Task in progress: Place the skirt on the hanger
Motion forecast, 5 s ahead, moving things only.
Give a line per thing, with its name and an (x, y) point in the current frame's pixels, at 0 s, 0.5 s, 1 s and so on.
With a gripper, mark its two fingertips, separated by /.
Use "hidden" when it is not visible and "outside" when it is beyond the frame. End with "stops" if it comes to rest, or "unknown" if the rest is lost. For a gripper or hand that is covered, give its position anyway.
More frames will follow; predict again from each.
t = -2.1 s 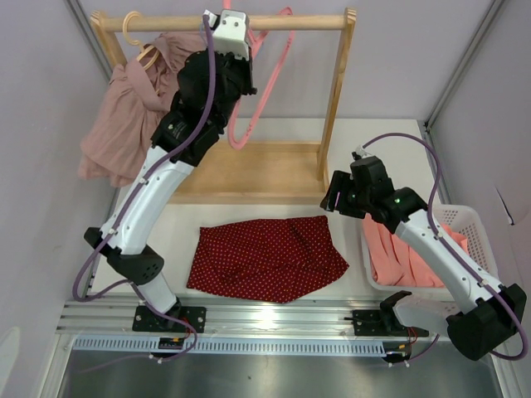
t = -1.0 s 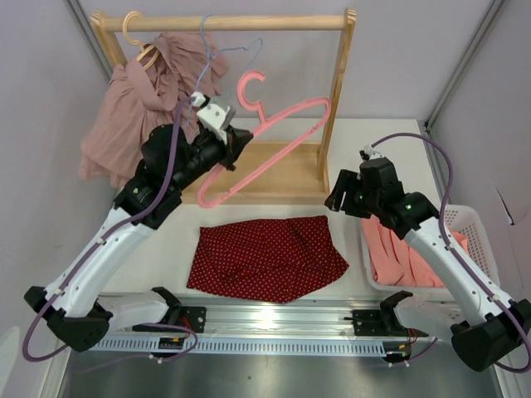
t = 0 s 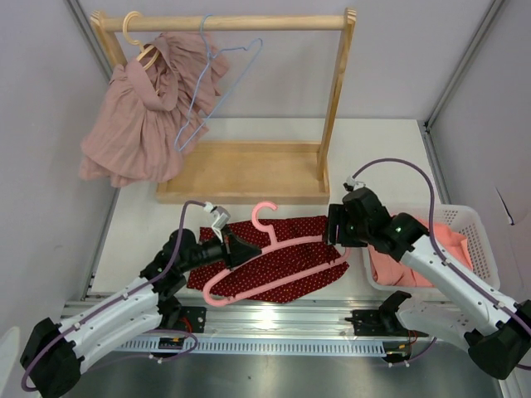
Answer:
pink plastic hanger: (275, 260) (273, 266) (272, 268) (272, 269) (272, 266) (271, 263) (267, 255) (264, 247) (263, 243) stops
robot's left gripper: (260, 249)/(261, 249) (259, 255)/(259, 255) (257, 259)/(257, 260) (257, 259)/(257, 259) (256, 258)/(257, 258) (256, 254)/(256, 254) (248, 244)/(248, 244) (245, 238)/(245, 238) stops
robot's right gripper: (324, 237)/(342, 238) (322, 256)/(339, 256) (316, 261)/(332, 261) (315, 265)/(329, 265) (319, 256)/(320, 256) (321, 246)/(322, 246) (327, 242)/(328, 242) (334, 235)/(335, 235) (338, 230)/(339, 230) (312, 241)/(324, 241) (268, 265)/(279, 262)

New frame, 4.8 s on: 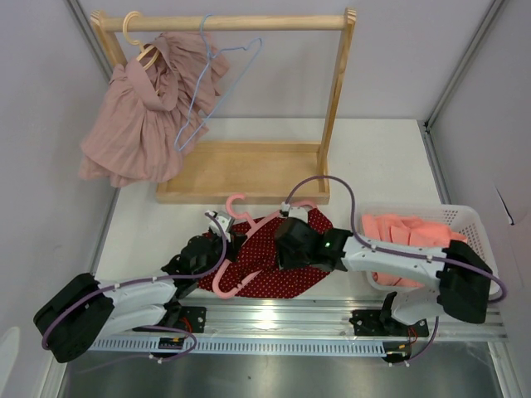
robot's right gripper: (277, 261)/(288, 259) (254, 267)/(270, 265) (263, 266)/(263, 266) (258, 260)/(267, 260) (263, 270)/(280, 272) (260, 257)/(273, 261) stops

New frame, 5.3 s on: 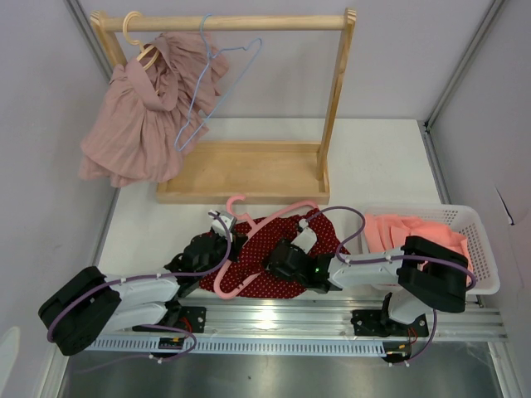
pink plastic hanger: (261, 240) (262, 240) (263, 240) (265, 238) (265, 235) (263, 230) (263, 225) (263, 228) (262, 236) stops
robot's left gripper: (246, 235)/(246, 236) (246, 236)/(246, 236) (246, 234)/(246, 234) (249, 231)/(249, 231) (251, 224)/(251, 224) (245, 216)/(245, 216) (248, 214)/(248, 214) (249, 207)/(249, 207) (251, 187)/(252, 188) (227, 204)/(240, 204) (227, 229)/(237, 223)
robot's right gripper: (264, 261)/(272, 265) (270, 262)/(270, 262) (272, 259)/(272, 259) (278, 257)/(278, 257) (279, 269)/(279, 269) (289, 276)/(289, 276) (287, 283)/(287, 283) (274, 286)/(274, 286) (277, 294)/(277, 294) (270, 292)/(280, 293) (265, 268)/(279, 270)

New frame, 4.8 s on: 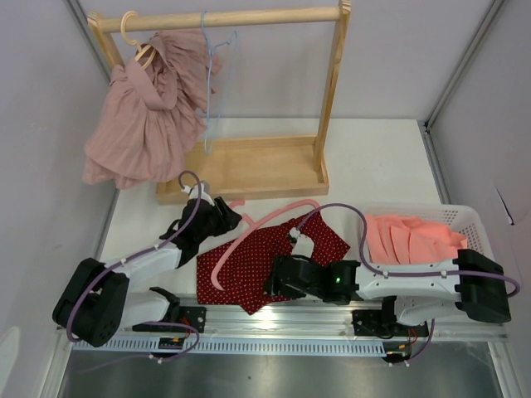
pink plastic hanger: (262, 236) (262, 236) (262, 236) (263, 235) (264, 233) (266, 230) (267, 221) (263, 217) (259, 214) (259, 212) (258, 205)
red polka-dot skirt: (268, 263) (268, 263) (268, 263) (268, 263) (269, 262) (270, 262) (269, 261) (266, 260) (263, 258) (262, 257) (260, 247)
robot's left gripper: (229, 221)/(240, 216) (231, 225)/(240, 217) (241, 223)/(247, 214) (250, 220)/(255, 214) (255, 219)/(256, 217) (256, 213)/(257, 212) (261, 201)/(261, 201) (259, 195)/(260, 195) (258, 196)/(258, 196) (257, 193)/(258, 193) (256, 186)/(256, 187)
robot's right gripper: (264, 286)/(280, 287) (282, 231)/(294, 235) (289, 229)/(301, 233) (294, 228)/(306, 232) (295, 231)/(307, 235) (297, 232)/(309, 236) (299, 233)/(311, 237) (306, 237)/(319, 240) (308, 235)/(323, 238) (307, 223)/(322, 224) (315, 222)/(318, 222)

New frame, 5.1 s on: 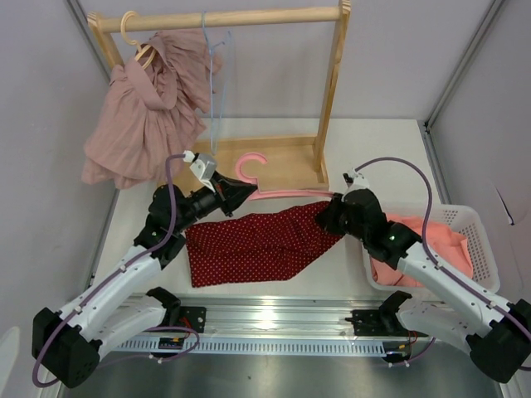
pink plastic hanger: (258, 203) (258, 198) (258, 192) (255, 185) (249, 176) (242, 170) (232, 147) (251, 129) (253, 102) (252, 78) (250, 67)
red polka-dot skirt: (260, 245) (261, 237) (261, 230) (257, 221) (251, 213) (244, 208) (234, 189) (252, 175) (257, 150) (256, 126) (254, 115)
robot's left gripper: (255, 184)/(256, 185) (250, 177)/(251, 177) (249, 175)/(250, 175) (246, 166)/(246, 167) (243, 160)/(243, 160) (233, 149)/(234, 149) (224, 123)/(224, 123) (243, 104)/(244, 104) (249, 78)/(250, 78) (244, 47)/(244, 47) (245, 42)/(245, 42)
robot's right gripper: (318, 217)/(319, 217) (329, 210)/(329, 210) (334, 207)/(336, 207) (331, 204)/(338, 206) (321, 204)/(334, 206) (330, 200)/(344, 204) (332, 189)/(346, 192) (333, 182)/(347, 186) (336, 180)/(350, 183) stops

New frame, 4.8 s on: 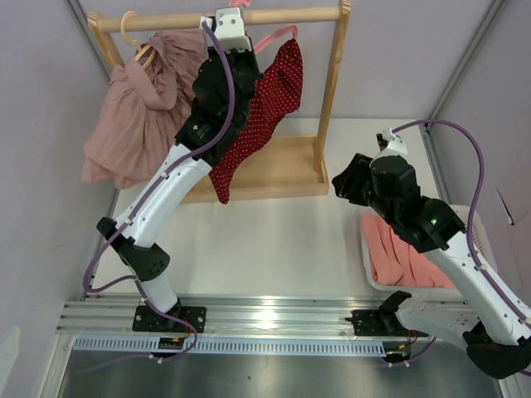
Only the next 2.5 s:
pink plastic hanger: (251, 66) (248, 68) (250, 71) (248, 74) (244, 76) (241, 76)
robot's left gripper: (245, 42)/(246, 42) (243, 42)/(244, 42) (246, 45)/(247, 45) (245, 48)/(250, 48) (226, 45)/(246, 44) (189, 112)/(209, 115)
robot's right gripper: (335, 179)/(348, 182) (335, 181)/(347, 184) (335, 183)/(347, 186) (334, 184)/(346, 187) (333, 183)/(347, 186) (330, 186)/(355, 191)

